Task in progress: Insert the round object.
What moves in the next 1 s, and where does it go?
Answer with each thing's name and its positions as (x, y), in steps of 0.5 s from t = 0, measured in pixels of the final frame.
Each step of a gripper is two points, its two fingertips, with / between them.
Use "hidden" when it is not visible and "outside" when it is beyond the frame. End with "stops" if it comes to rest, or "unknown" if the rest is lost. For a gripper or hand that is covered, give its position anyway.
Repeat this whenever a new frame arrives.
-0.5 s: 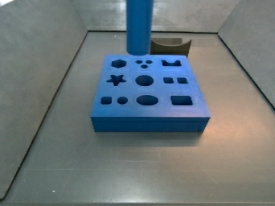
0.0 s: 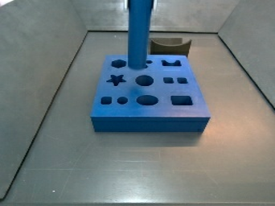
blue cylinder: (139, 28) (145, 46) (150, 60)
robot gripper: (126, 10)/(154, 10) (133, 31)/(159, 32) (140, 49)/(164, 52)

